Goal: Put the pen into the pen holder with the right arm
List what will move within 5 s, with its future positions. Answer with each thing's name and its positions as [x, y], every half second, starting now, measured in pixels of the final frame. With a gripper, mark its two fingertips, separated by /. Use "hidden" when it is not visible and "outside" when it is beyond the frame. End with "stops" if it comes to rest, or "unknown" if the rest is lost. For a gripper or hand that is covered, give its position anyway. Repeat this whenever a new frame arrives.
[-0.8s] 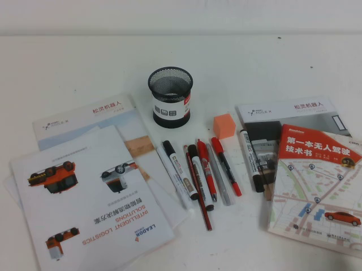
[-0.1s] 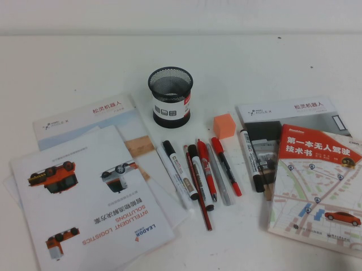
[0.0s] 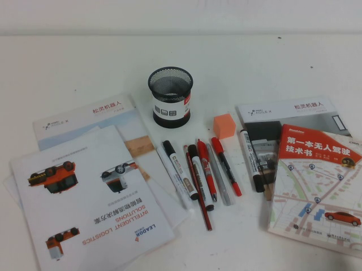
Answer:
white marker with black cap: [252, 161] [252, 161] [252, 161] [252, 161] [252, 161] [252, 161] [252, 161] [252, 161] [251, 160] [234, 133] [206, 89]
black robot gripper: outside outside outside outside outside outside [264, 177]/[279, 172] [243, 164]/[263, 159] [244, 162]/[257, 158] [228, 135]/[238, 132] [200, 91]/[211, 88]

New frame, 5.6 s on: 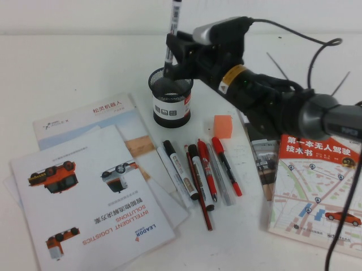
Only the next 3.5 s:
white marker with black cap: [173, 37] [171, 73] [176, 83] stops
black robot gripper: [168, 39]/[178, 35] [166, 50]/[184, 43] [229, 73]/[238, 67] outside outside outside outside outside

